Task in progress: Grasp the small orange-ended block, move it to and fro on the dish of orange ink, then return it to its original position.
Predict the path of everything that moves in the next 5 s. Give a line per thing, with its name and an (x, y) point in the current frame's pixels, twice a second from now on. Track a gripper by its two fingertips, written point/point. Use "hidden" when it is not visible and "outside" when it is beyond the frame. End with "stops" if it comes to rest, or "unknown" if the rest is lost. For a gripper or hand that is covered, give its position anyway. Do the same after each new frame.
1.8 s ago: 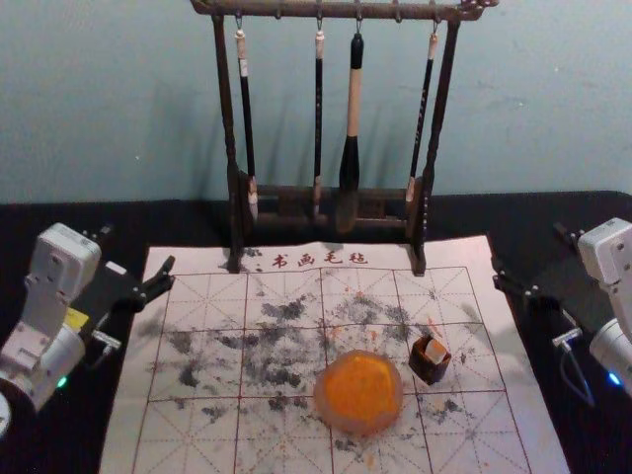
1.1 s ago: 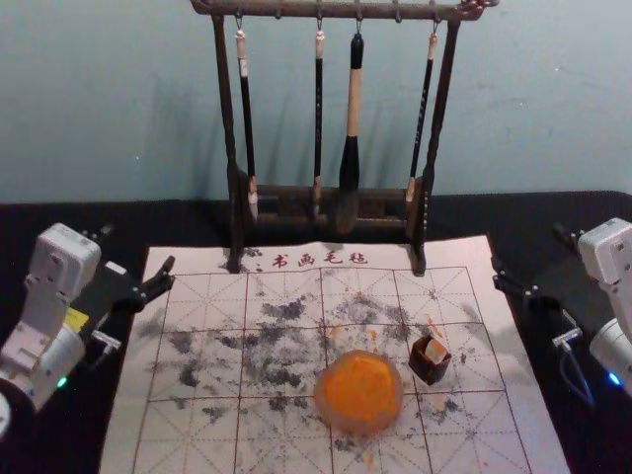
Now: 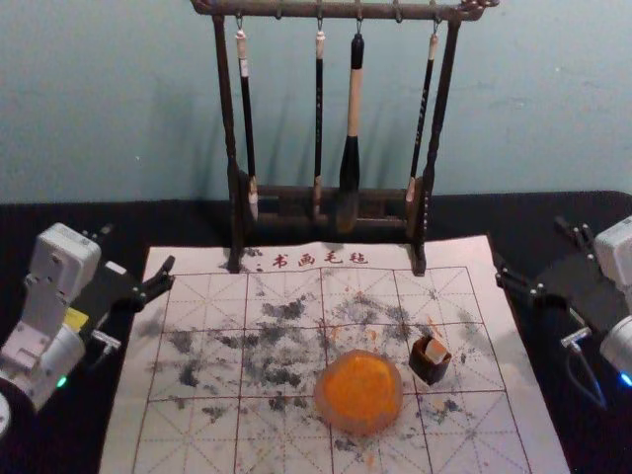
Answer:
robot's right gripper: (499, 254)/(556, 220) (457, 290)/(510, 247) (416, 342)/(463, 295) (411, 366)/(456, 319) (411, 366)/(455, 321) (412, 366)/(456, 322) (413, 366)/(456, 322) (416, 361)/(451, 326) (428, 350)/(442, 336) (434, 347)/(439, 342) (435, 346)/(440, 341)

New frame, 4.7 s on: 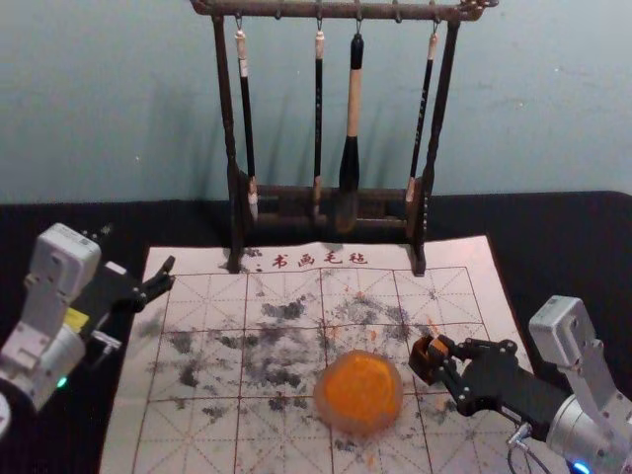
small orange-ended block: (431, 357) (432, 355) (434, 346) (432, 316) (394, 330) (370, 368) (357, 382) (362, 373) (376, 364) (380, 370) (370, 376)
robot's right gripper: (434, 347)/(439, 342) (436, 344)/(441, 339) (439, 335)/(444, 330) (435, 304)/(440, 299) (396, 318)/(401, 312) (368, 361)/(372, 355) (353, 376)/(357, 369) (356, 361)/(360, 354) (376, 350)/(380, 344) (381, 360)/(385, 354) (367, 374)/(371, 367)

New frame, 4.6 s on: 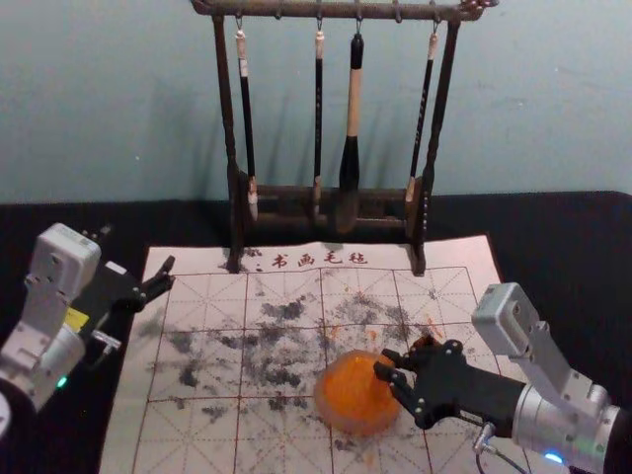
small orange-ended block: (380, 372) (368, 377) (355, 381) (363, 365) (369, 362) (375, 368) (368, 374) (361, 372) (363, 362) (373, 357) (375, 363)
robot's right gripper: (380, 362)/(384, 356) (364, 376)/(368, 370) (353, 372)/(357, 365) (358, 354)/(362, 347) (376, 346)/(380, 340) (381, 356)/(385, 350) (366, 368)/(370, 361) (357, 365)/(361, 358) (360, 351)/(364, 345) (374, 346)/(378, 341) (376, 360)/(380, 353)

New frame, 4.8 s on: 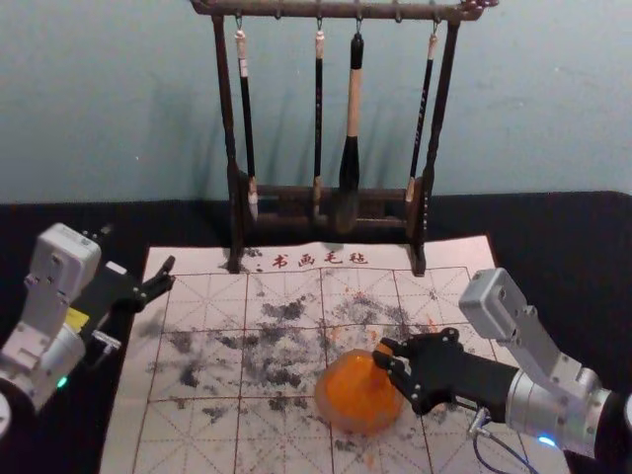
small orange-ended block: (378, 360) (369, 366) (360, 371) (354, 373) (362, 359) (371, 358) (374, 369) (394, 353) (415, 337) (430, 330) (440, 336)
dish of orange ink: (359, 391) (359, 390) (358, 389) (358, 386) (363, 378) stops
robot's right gripper: (379, 351)/(382, 345) (368, 371)/(371, 365) (354, 375)/(358, 368) (352, 364)/(356, 357) (361, 349)/(365, 343) (370, 349)/(373, 343) (373, 360)/(377, 354) (366, 361)/(369, 354) (395, 329)/(399, 323) (438, 316)/(443, 310) (443, 321)/(447, 315)

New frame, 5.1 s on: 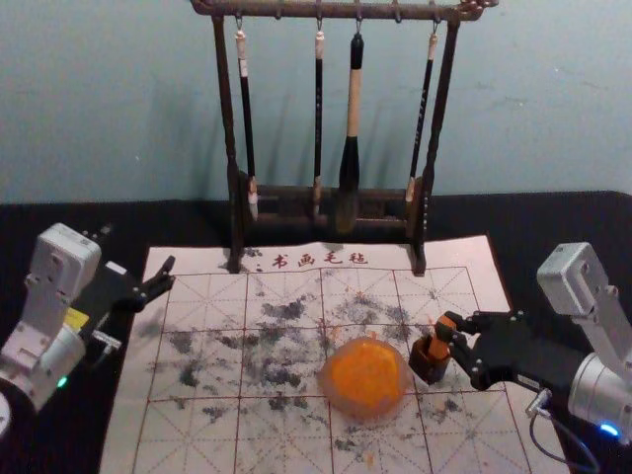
small orange-ended block: (441, 337) (438, 342) (435, 347) (433, 352) (433, 351) (436, 350) stops
robot's right gripper: (442, 324)/(446, 318) (437, 334)/(441, 329) (432, 341)/(436, 336) (433, 341)/(437, 336) (433, 341)/(437, 335) (422, 348)/(442, 326) (414, 359)/(451, 316) (418, 330)/(463, 286) (481, 267)/(543, 239) (486, 310)/(547, 286) (486, 308)/(547, 284)

